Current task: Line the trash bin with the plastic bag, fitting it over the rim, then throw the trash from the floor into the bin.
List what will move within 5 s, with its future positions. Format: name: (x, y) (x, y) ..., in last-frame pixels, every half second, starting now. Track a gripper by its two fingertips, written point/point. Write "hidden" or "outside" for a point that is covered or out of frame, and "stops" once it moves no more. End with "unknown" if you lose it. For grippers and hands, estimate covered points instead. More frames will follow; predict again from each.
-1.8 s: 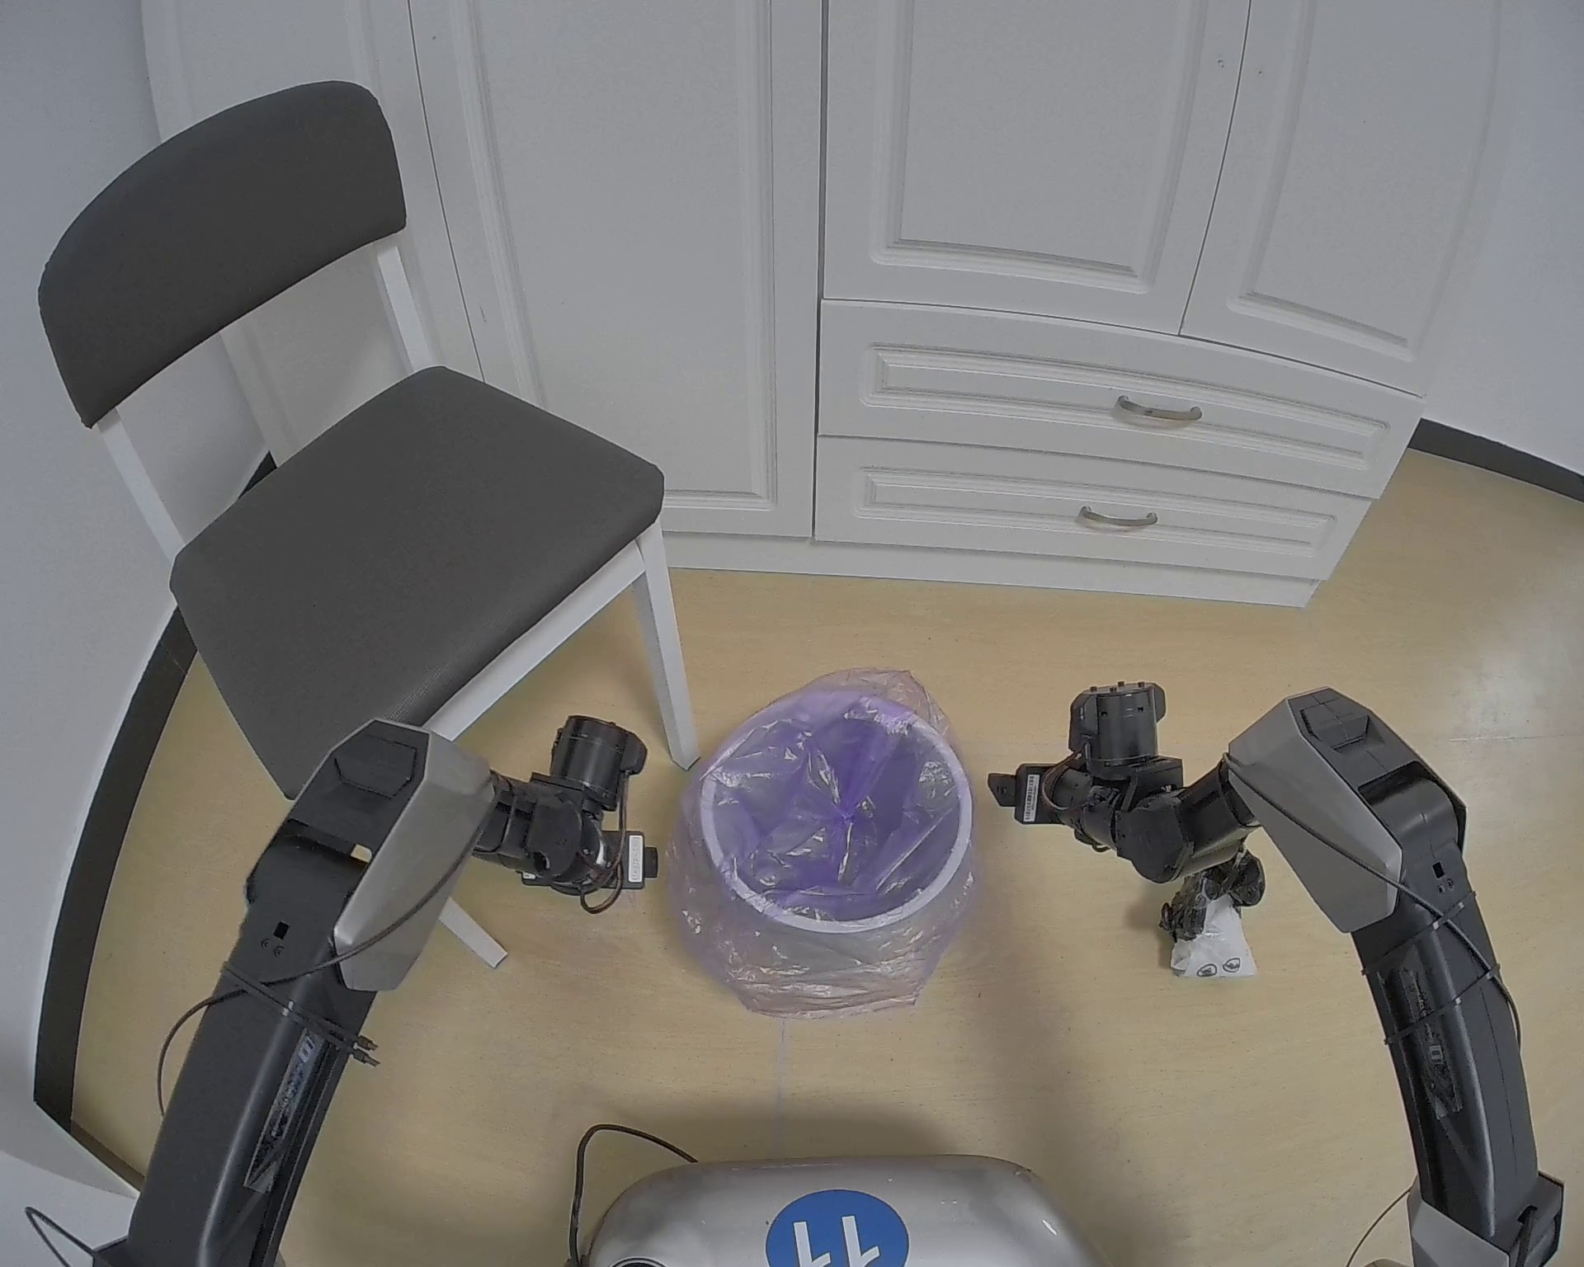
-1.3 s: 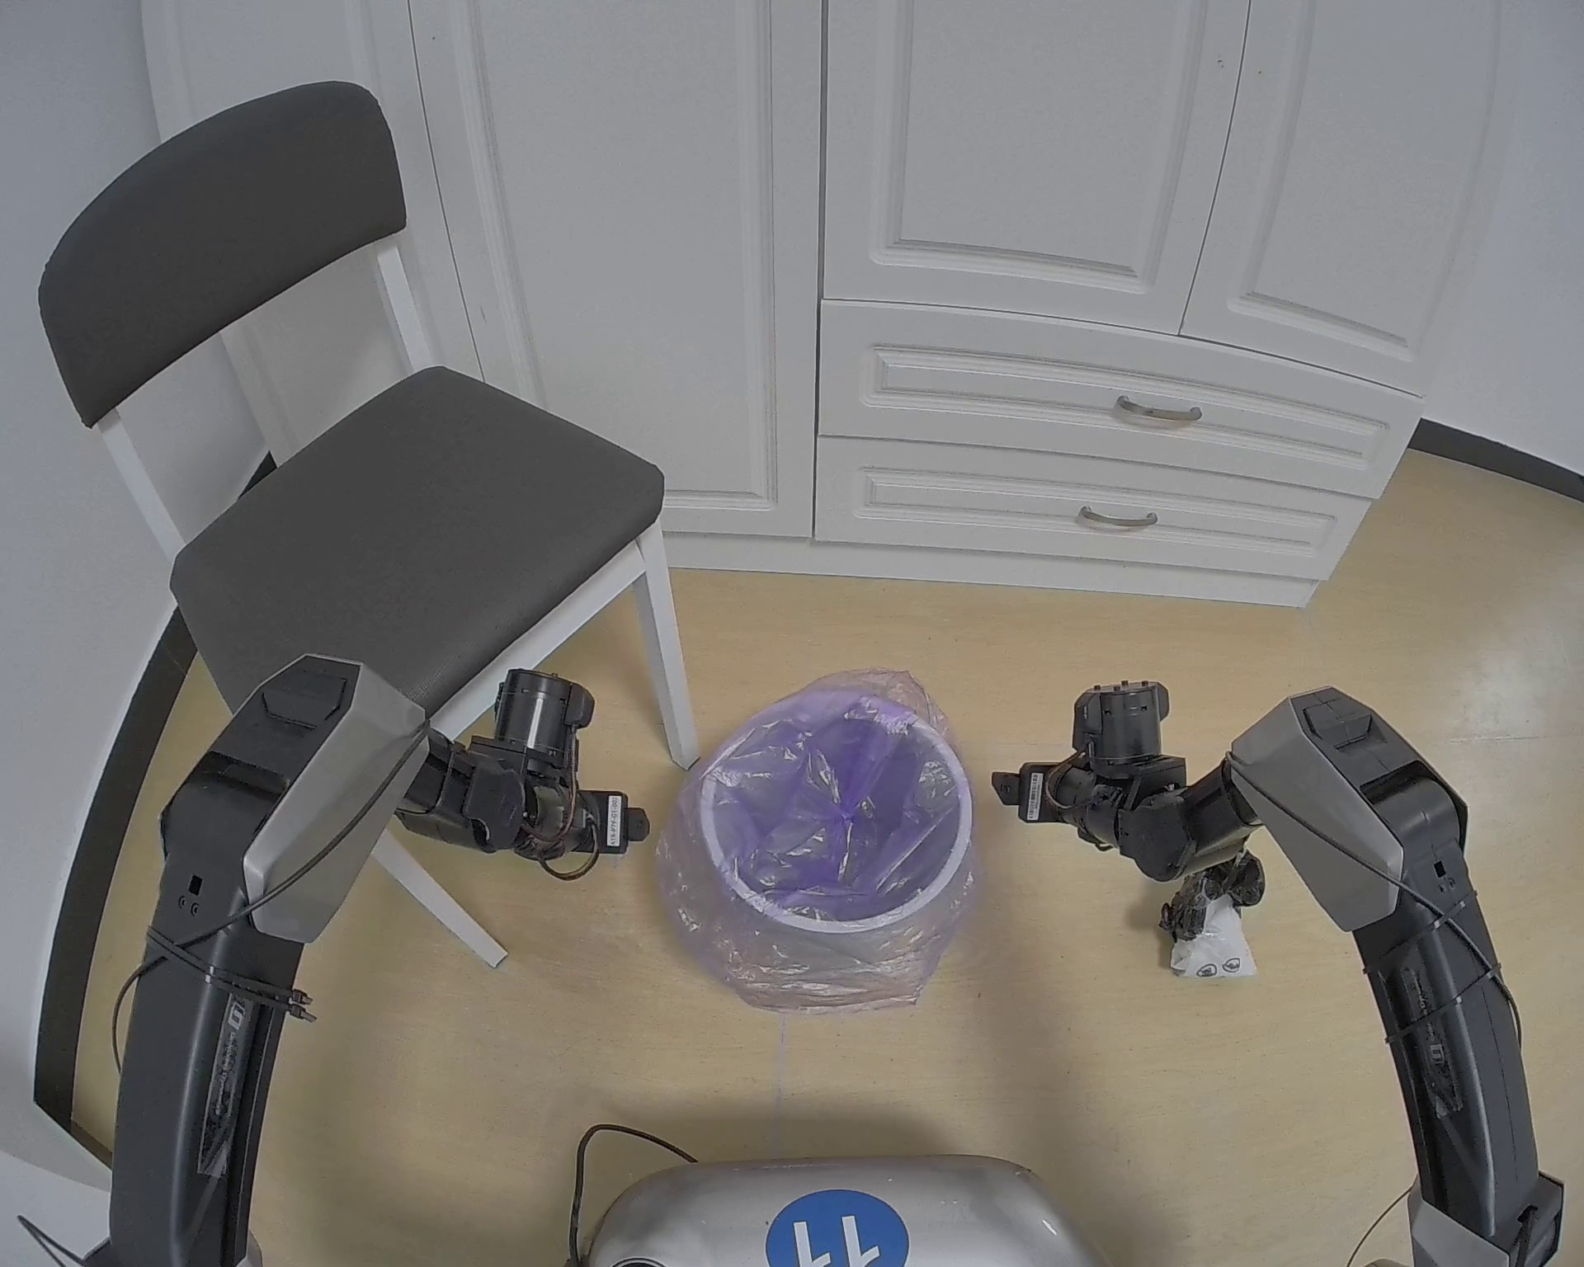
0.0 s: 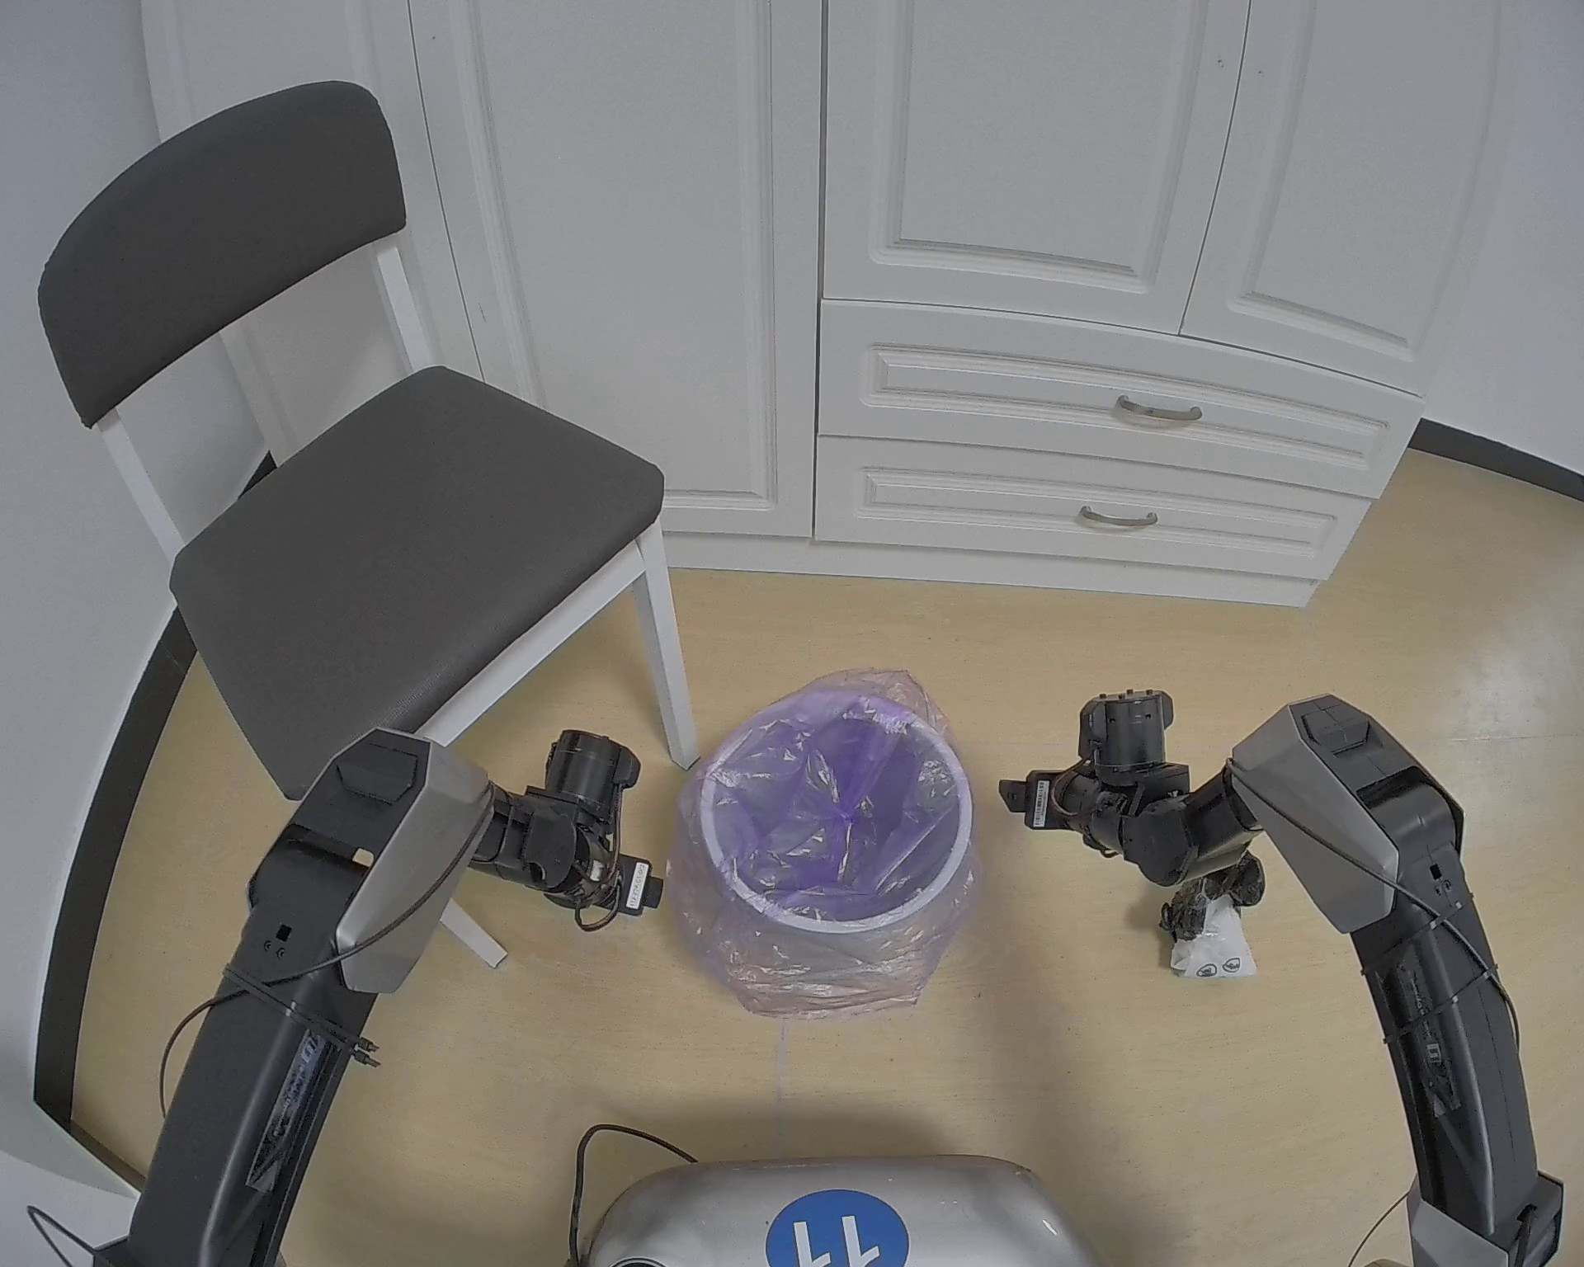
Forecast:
robot's left gripper: (556, 870)/(646, 892) (538, 825)/(639, 853) (634, 722)/(741, 748) (668, 733)/(770, 753) (635, 714)/(736, 725) (613, 701)/(713, 709) (600, 726)/(698, 730) (600, 784)/(694, 790) (569, 820)/(661, 826) (584, 732)/(684, 735) (613, 722)/(714, 728)
robot's right gripper: (1008, 786)/(1093, 786) (1012, 764)/(1101, 764) (1009, 752)/(1098, 753) (998, 734)/(1088, 736) stops

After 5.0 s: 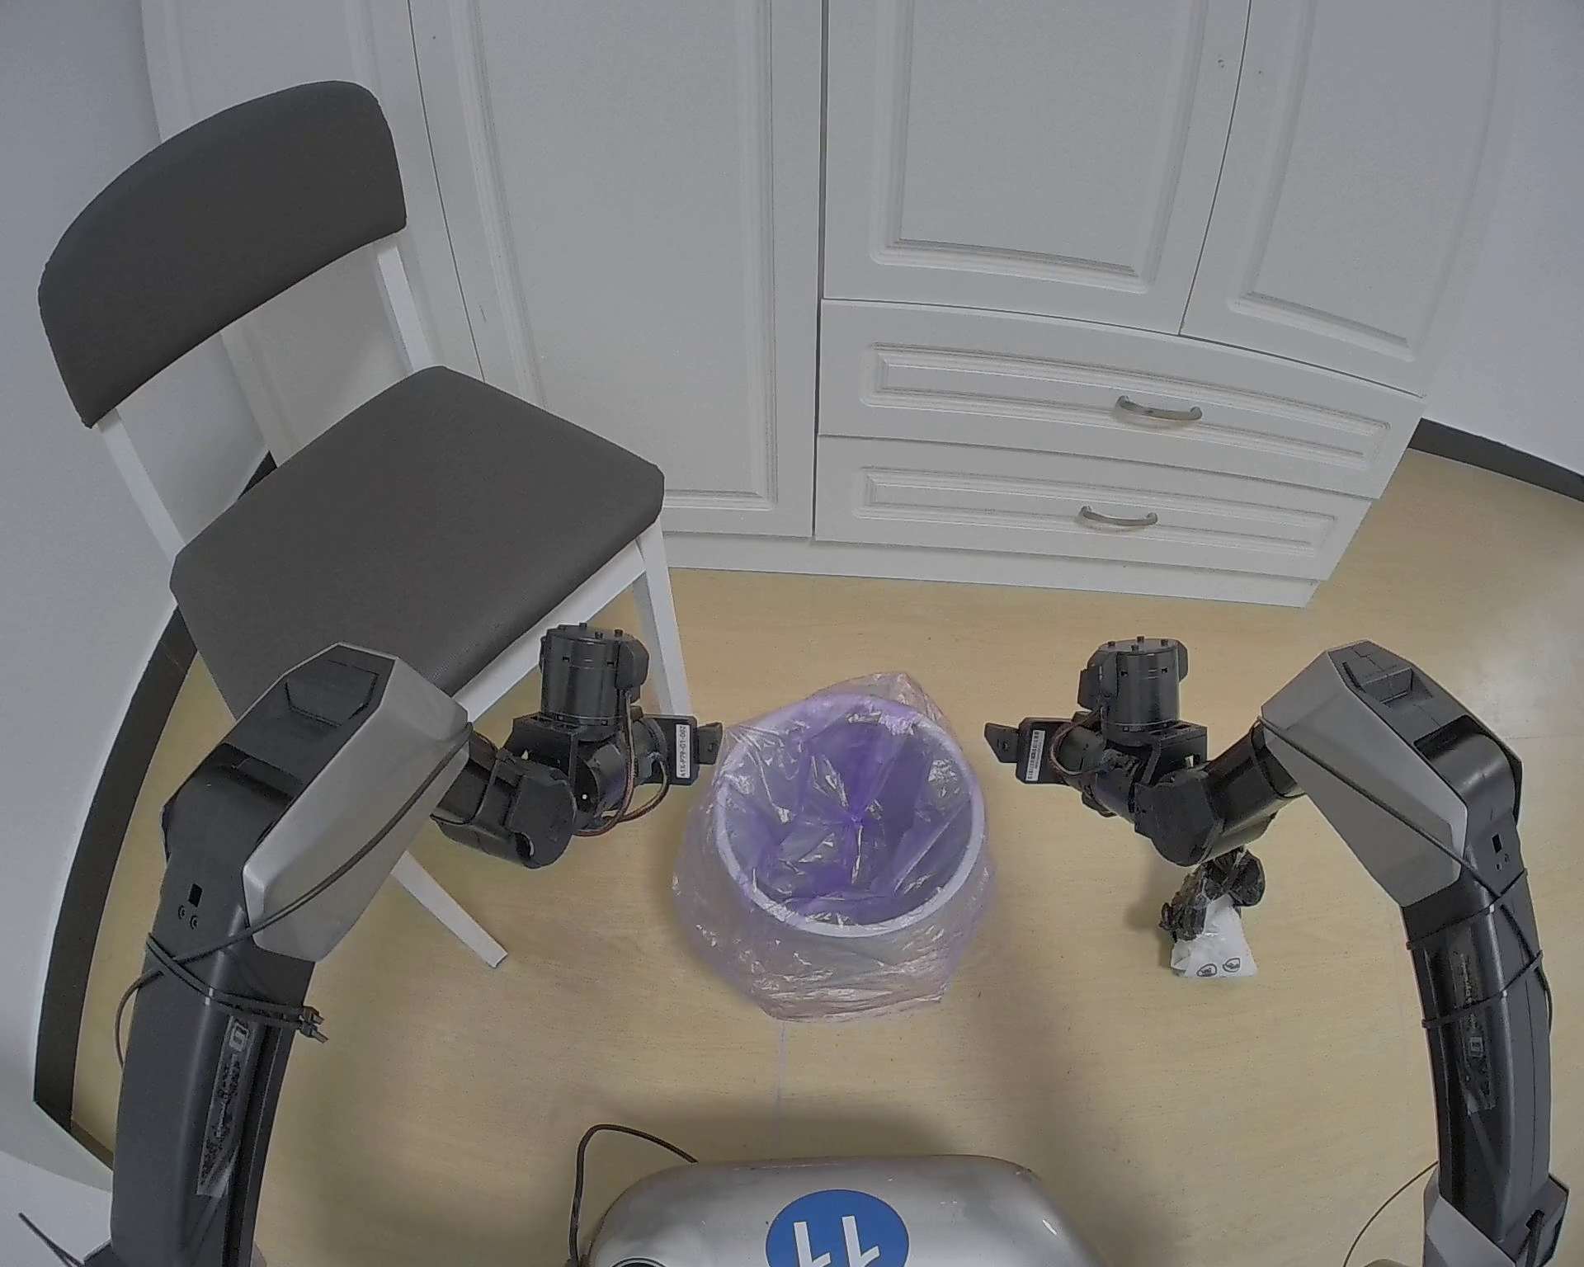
robot's left gripper: (613, 722)/(714, 728) (627, 723)/(727, 729) (627, 724)/(724, 728) (618, 737)/(713, 740) (618, 761)/(710, 764) (583, 773)/(675, 772) (554, 819)/(653, 834) (531, 812)/(653, 851) (357, 762)/(497, 821) (284, 640)/(432, 672) (259, 616)/(411, 657)
robot's right gripper: (994, 730)/(1085, 733) (995, 729)/(1086, 731) (999, 727)/(1090, 730) (1000, 731)/(1091, 734) (999, 735)/(1089, 738) (1000, 739)/(1091, 741) (1015, 774)/(1110, 756) (1078, 839)/(1176, 779) (1187, 817)/(1293, 762) (1319, 684)/(1432, 661) (1352, 748)/(1470, 687)

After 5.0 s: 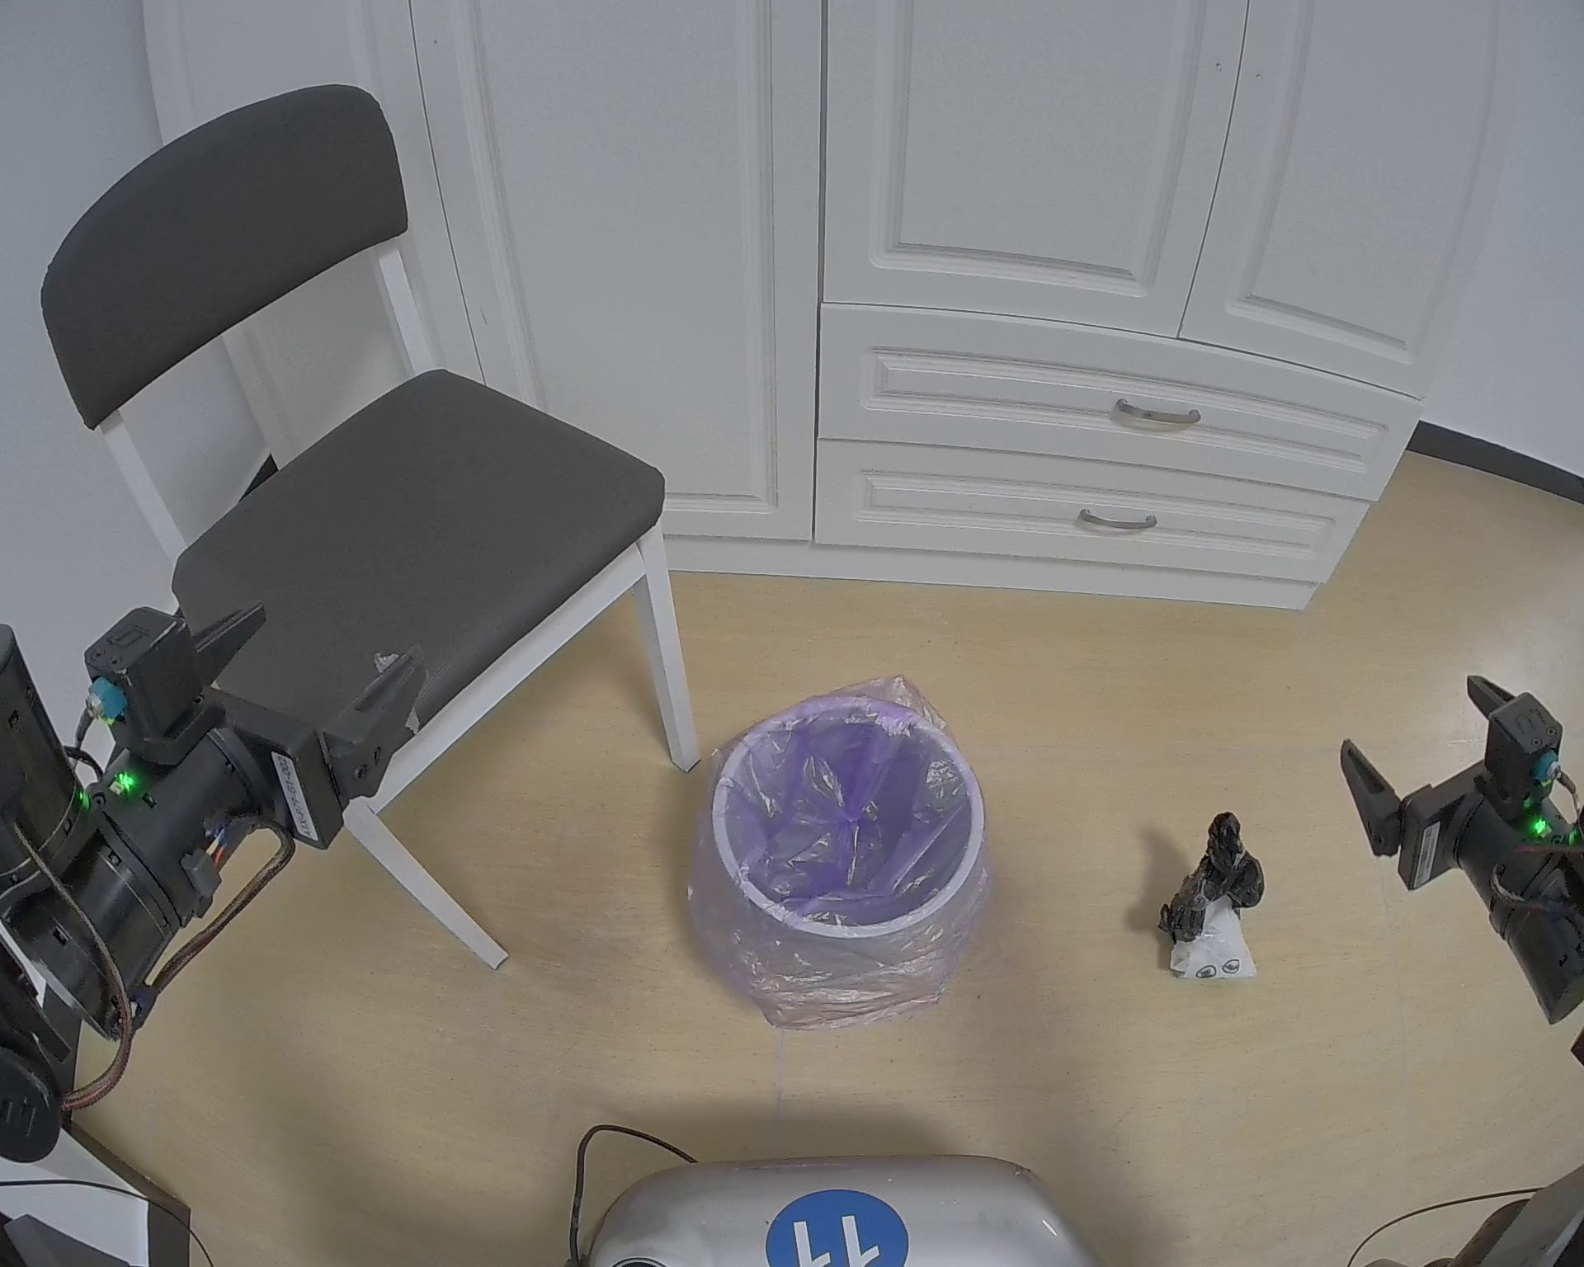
robot's left gripper: (259, 616)/(411, 657) (199, 565)/(360, 640) (164, 582)/(321, 663) (203, 575)/(365, 651) (248, 647)/(404, 740) (242, 676)/(393, 767) (259, 687)/(411, 779) (279, 691)/(429, 779) (299, 673)/(444, 715) (313, 686)/(455, 730) (317, 688)/(459, 732)
robot's right gripper: (1352, 748)/(1470, 687) (1339, 791)/(1454, 750) (1252, 810)/(1366, 803) (1221, 836)/(1311, 850) (1221, 868)/(1302, 887) (1222, 870)/(1300, 891) (1221, 856)/(1297, 878) (1213, 841)/(1285, 866) (1201, 834)/(1273, 854) (1185, 851)/(1255, 873) (1200, 868)/(1230, 879)

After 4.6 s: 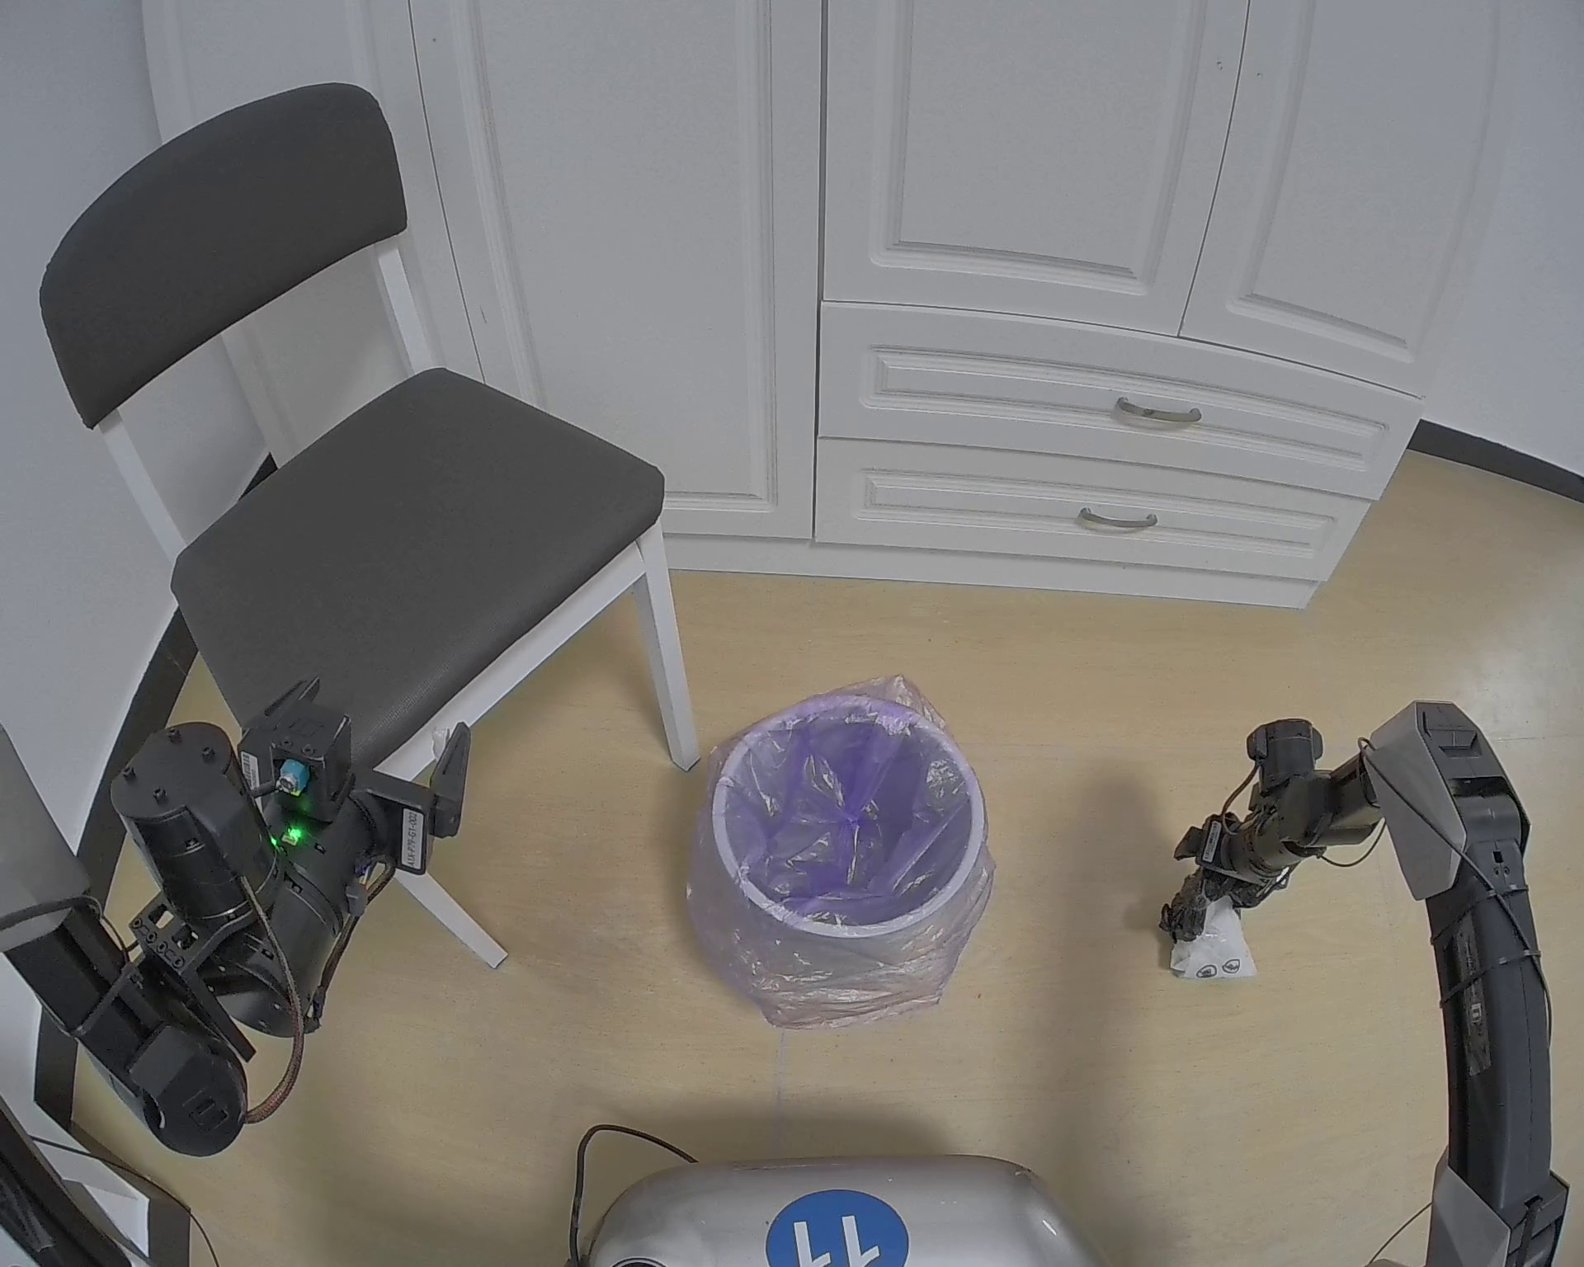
crumpled black and white trash: (1213, 901) (1207, 905) (1211, 899) (1254, 851) (1297, 803) (1249, 697) (1141, 550) (1039, 514) (945, 643) (851, 772) (833, 820)
robot's left gripper: (315, 687)/(456, 731) (317, 686)/(459, 730) (332, 692)/(476, 740) (323, 679)/(470, 726) (312, 668)/(461, 713) (292, 637)/(444, 678) (268, 611)/(423, 652) (251, 589)/(409, 626) stops
robot's right gripper: (1184, 855)/(1254, 878) (1211, 872)/(1220, 875) (1219, 881)/(1223, 883) (1240, 847)/(1245, 847) (1290, 787)/(1297, 785) (1402, 684)/(1409, 681) (1281, 415)/(1289, 417) (1001, 536)/(1008, 538) (904, 690)/(910, 691) (878, 765)/(885, 766) (858, 813)/(864, 814)

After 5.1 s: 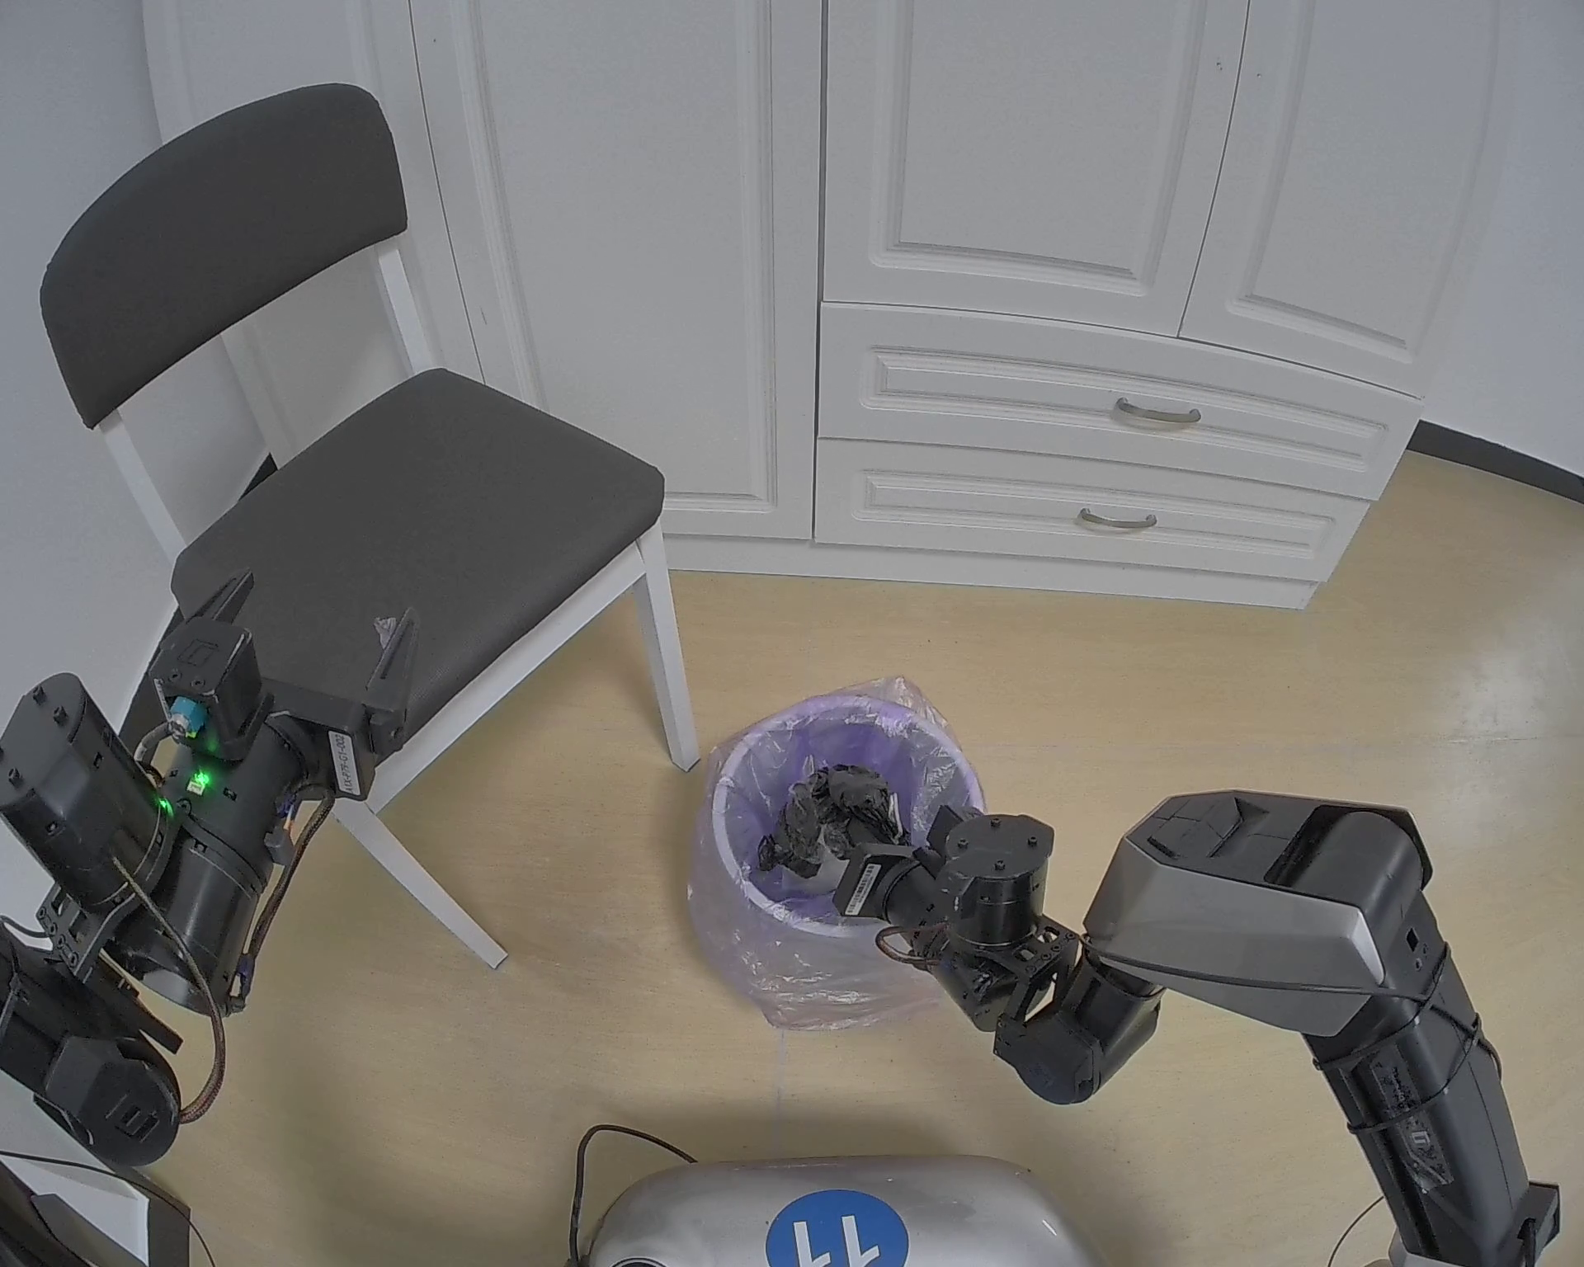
crumpled black and white trash: (829, 829) (839, 871) (824, 851) (827, 851) (830, 851) (830, 855) stops
robot's left gripper: (247, 583)/(405, 619) (248, 584)/(406, 620) (251, 586)/(408, 623) (260, 594)/(417, 633) (261, 595)/(417, 634) (261, 595)/(417, 633) (261, 594)/(417, 633) (261, 596)/(417, 635) (272, 609)/(429, 652) (262, 617)/(413, 641) (122, 508)/(252, 489)
robot's right gripper: (858, 823)/(864, 824) (866, 871)/(872, 872) (852, 843)/(858, 844) (846, 820)/(851, 822) (820, 824)/(875, 839) (791, 809)/(887, 835) (747, 777)/(850, 805) (747, 729)/(865, 748) (953, 757)/(1077, 704) (1297, 628)/(1408, 608) (1451, 497)/(1555, 511)

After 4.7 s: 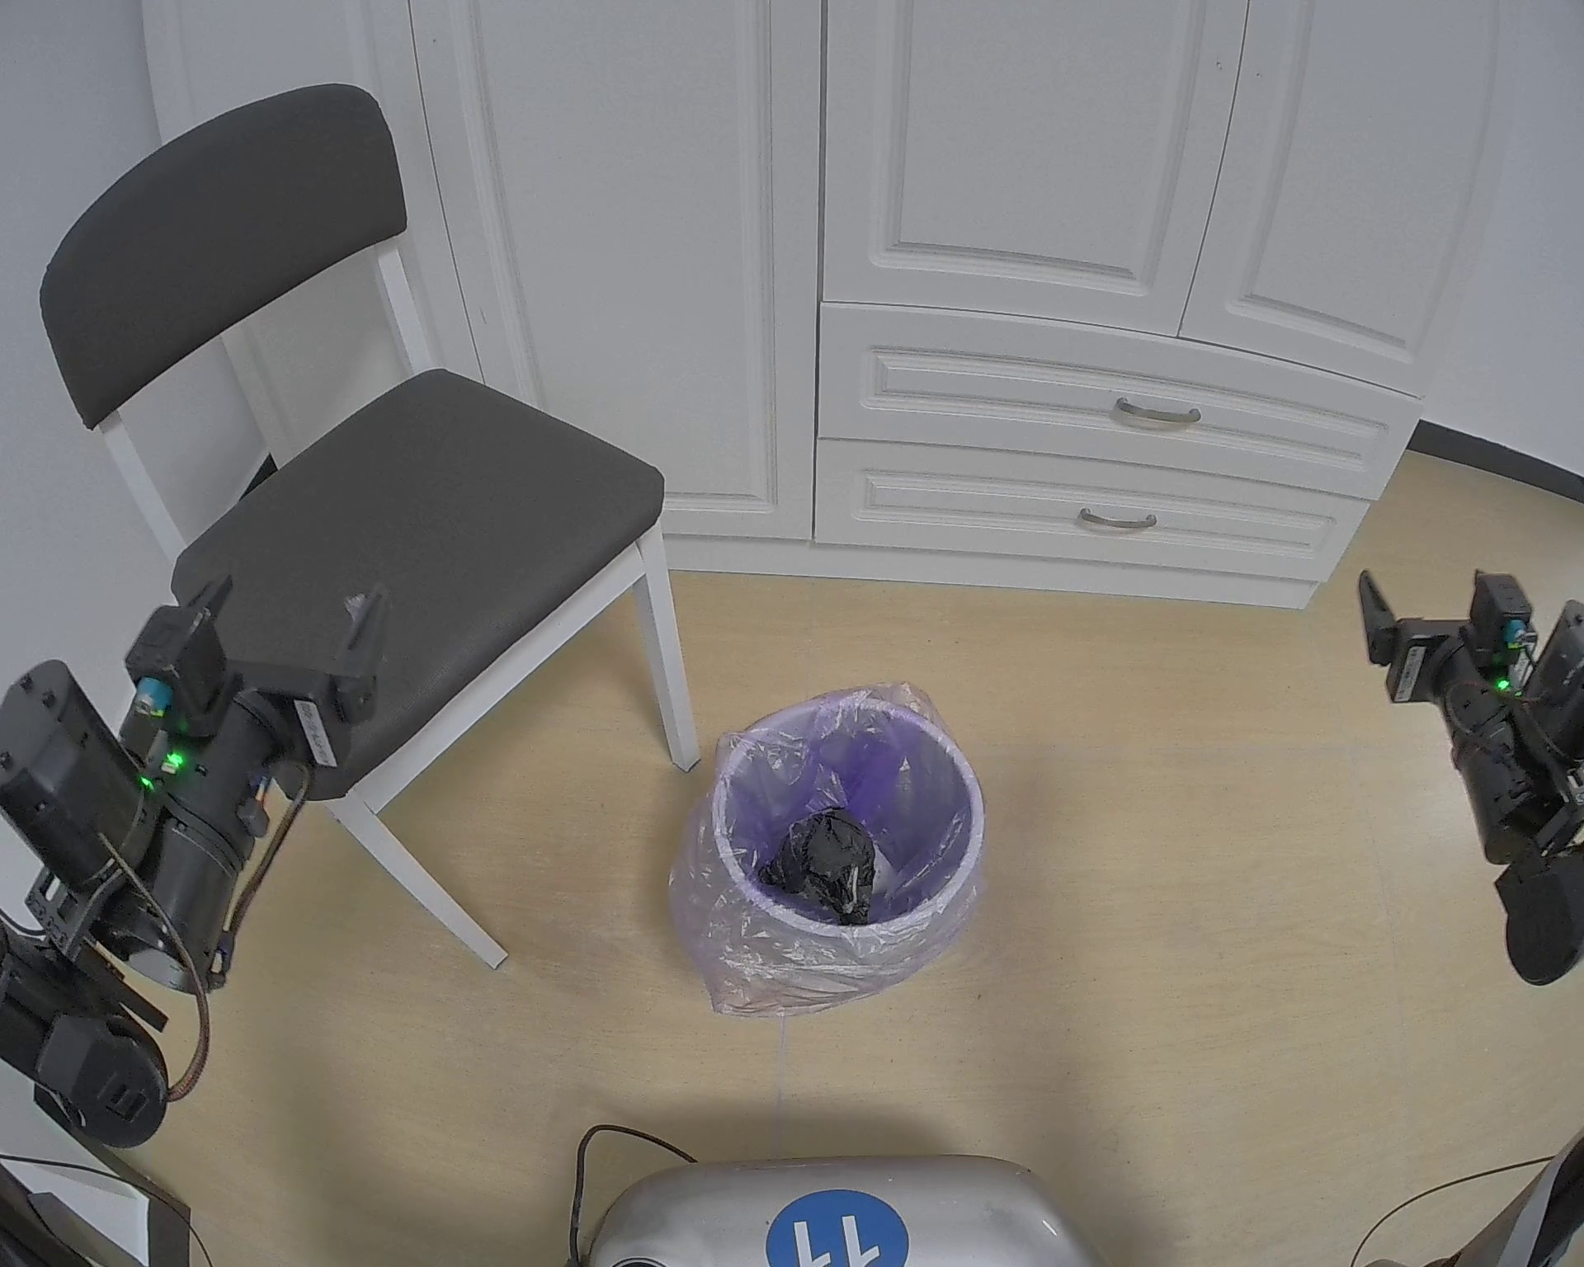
robot's left gripper: (224, 584)/(372, 593) (89, 482)/(214, 458) outside/(54, 492) outside outside outside outside (16, 1030)/(122, 1070) (33, 1044)/(141, 1086) (42, 1043)/(155, 1096) (83, 1069)/(202, 1136)
robot's right gripper: (1368, 578)/(1475, 577) (1491, 471)/outside outside outside outside outside outside (1564, 989)/outside (1497, 1055)/(1576, 1001) (1496, 1056)/(1573, 1003) (1485, 1067)/(1568, 1009)

